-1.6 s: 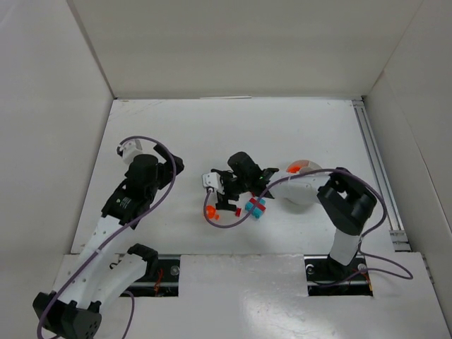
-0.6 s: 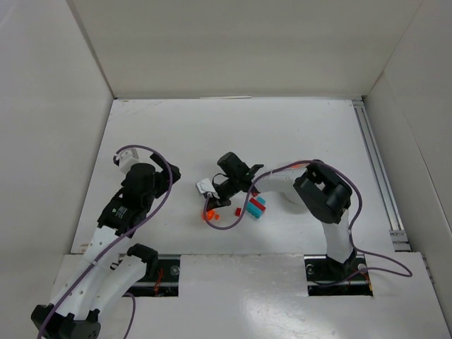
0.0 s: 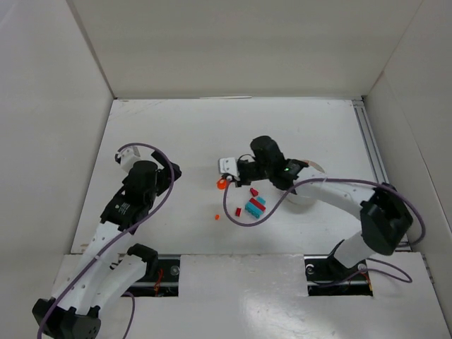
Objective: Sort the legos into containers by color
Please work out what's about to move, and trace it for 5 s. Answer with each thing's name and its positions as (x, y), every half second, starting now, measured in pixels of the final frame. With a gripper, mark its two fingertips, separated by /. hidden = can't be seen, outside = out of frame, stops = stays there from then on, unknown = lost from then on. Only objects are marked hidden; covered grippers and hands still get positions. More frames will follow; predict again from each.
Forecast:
round orange lego: (222, 184) (250, 177) (278, 171) (292, 169) stops
robot's left gripper: (157, 182)/(177, 166) (166, 178)/(187, 164) (170, 179)/(191, 166) (171, 179)/(192, 166) (189, 185)/(210, 177) (210, 215)/(224, 214) (214, 214)/(221, 214) (217, 217)/(219, 217) (247, 168)/(249, 168) (289, 156)/(291, 156) (298, 158)/(301, 159)
robot's right gripper: (222, 178)/(222, 178) (291, 149)/(291, 149) (300, 158)/(300, 158) (296, 162)/(300, 155) (291, 162)/(306, 141) (295, 168)/(313, 149) (299, 172)/(318, 153) (301, 173)/(319, 154) (318, 165)/(342, 150) (340, 159)/(371, 150) (343, 164)/(373, 154)

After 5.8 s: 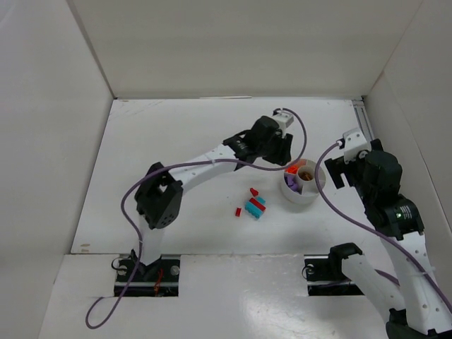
small red lego brick: (238, 212) hidden hidden hidden hidden hidden hidden hidden (309, 193) stops
robot's left gripper: (280, 154)/(290, 158) (204, 165)/(230, 164) (182, 202)/(204, 192) (182, 204)/(204, 194) (182, 204)/(204, 194) (183, 202)/(205, 192) (203, 196)/(225, 193) (227, 203)/(250, 211) (235, 197)/(257, 207) (238, 182)/(257, 184) (250, 188)/(262, 188)
robot's right gripper: (338, 166)/(368, 154) (278, 188)/(290, 163) (242, 215)/(244, 193) (236, 218)/(236, 199) (236, 211)/(236, 205) (235, 198)/(235, 192) (307, 174)/(311, 170) (309, 184)/(313, 181) (308, 184)/(315, 178) (309, 185)/(329, 169) (324, 183)/(349, 170)

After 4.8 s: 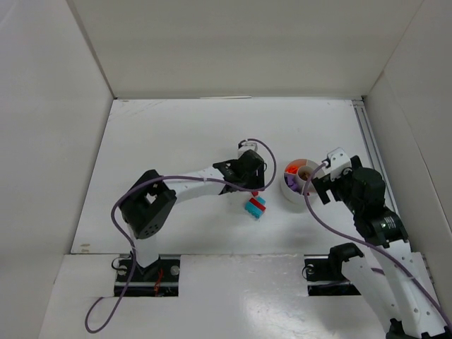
red sloped lego: (254, 191) (254, 192) (255, 192) (255, 192) hidden hidden hidden hidden (315, 191) stops
robot's left gripper: (247, 186)/(261, 186) (251, 191)/(263, 191) (254, 191)/(258, 190) (253, 187)/(256, 187) (279, 170)/(282, 171) (311, 175)/(314, 177) (320, 179)/(323, 181) (317, 175)/(324, 179) (308, 173)/(323, 184) (262, 179)/(286, 195) (246, 203)/(268, 218)
robot's right gripper: (319, 183)/(344, 169) (325, 183)/(351, 171) (325, 183)/(351, 171) (325, 183)/(352, 171) (350, 178)/(383, 175) (364, 183)/(398, 186) (365, 184)/(400, 186) (365, 184)/(400, 186) (362, 184)/(397, 184) (349, 180)/(381, 173) (344, 180)/(375, 172)

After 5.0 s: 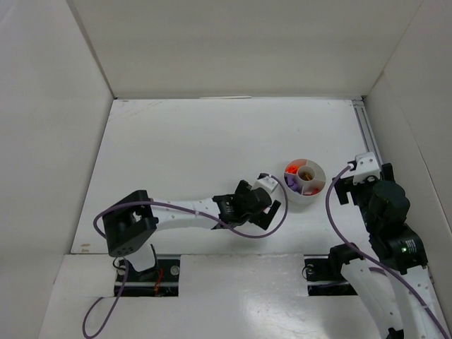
long red lego brick: hidden hidden hidden hidden hidden (255, 185) (256, 182) (256, 180) (254, 179) (249, 182) (245, 180)
small teal lego brick: hidden hidden hidden hidden hidden (259, 179) (259, 176) (259, 175) (261, 175) (274, 163) (298, 161)
large teal lego brick: hidden hidden hidden hidden hidden (249, 189) (249, 187) (250, 185) (248, 185) (243, 187) (239, 183)
robot's left gripper: (246, 202)/(268, 217) (243, 204)/(264, 218) (248, 205)/(262, 213) (248, 191)/(261, 205) (244, 185)/(257, 200) (244, 179)/(257, 193) (245, 178)/(258, 192) (246, 175)/(259, 189) (246, 174)/(259, 188) (238, 177)/(252, 190) (234, 182)/(249, 192)
robot's right gripper: (344, 180)/(376, 172) (344, 180)/(375, 171) (344, 180)/(375, 171) (319, 176)/(344, 160) (279, 173)/(290, 158) (273, 176)/(279, 165) (261, 179)/(266, 170) (257, 177)/(261, 169) (255, 173)/(257, 170) (266, 158)/(269, 155) (300, 152)/(305, 147)

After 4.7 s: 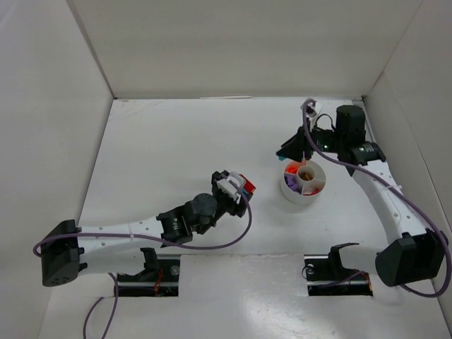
long red lego brick: (247, 184) (244, 177) (242, 168) (244, 169) (247, 166) (249, 165) (249, 165) (250, 165) (254, 168) (262, 178) (279, 174)
small teal lego brick: (281, 156) (307, 164) (323, 159) hidden hidden hidden hidden (323, 167) (319, 174) (319, 176) hidden
large teal lego brick: (242, 188) (237, 181) (236, 171) (239, 172) (242, 169) (243, 168) (244, 168) (244, 168) (248, 171) (255, 179) (271, 177)
robot's left gripper: (236, 180)/(251, 191) (234, 177)/(249, 185) (233, 168)/(248, 175) (236, 171)/(250, 177) (239, 167)/(252, 174) (239, 167)/(253, 173) (240, 167)/(254, 173) (241, 167)/(255, 173) (247, 169)/(259, 177) (256, 175)/(265, 188) (272, 167)/(282, 184)
robot's right gripper: (278, 152)/(281, 147) (303, 159)/(308, 155) (319, 157)/(326, 151) (323, 159)/(330, 154) (324, 161)/(332, 156) (323, 160)/(331, 156) (326, 162)/(333, 158) (320, 163)/(327, 159) (314, 169)/(324, 163) (314, 164)/(329, 153) (297, 171)/(308, 153)

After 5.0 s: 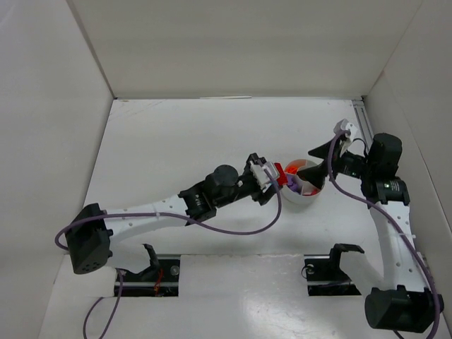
long red lego brick: (280, 174) (284, 168) (281, 164) (279, 170) (279, 174) (278, 173) (278, 172) (303, 161) (320, 167) (320, 173) (317, 177)
large teal lego brick: (272, 177) (275, 172) (273, 170) (272, 175) (272, 179) (271, 178) (270, 177) (259, 172) (249, 167) (251, 170) (253, 171)
robot's left gripper: (272, 167)/(282, 184) (275, 160)/(288, 177) (272, 156)/(286, 171) (271, 167)/(282, 183) (271, 167)/(283, 183) (270, 167)/(282, 183) (269, 166)/(282, 181) (261, 174)/(274, 188) (243, 163)/(257, 171) (245, 167)/(258, 174) (246, 167)/(259, 173)
robot's right gripper: (297, 171)/(308, 153) (286, 172)/(290, 158) (281, 166)/(285, 153) (289, 154)/(297, 135) (277, 169)/(285, 151) (270, 173)/(278, 158) (271, 170)/(275, 164) (299, 150)/(304, 144) (315, 173)/(322, 168) (312, 175)/(319, 170) (311, 177)/(318, 172)

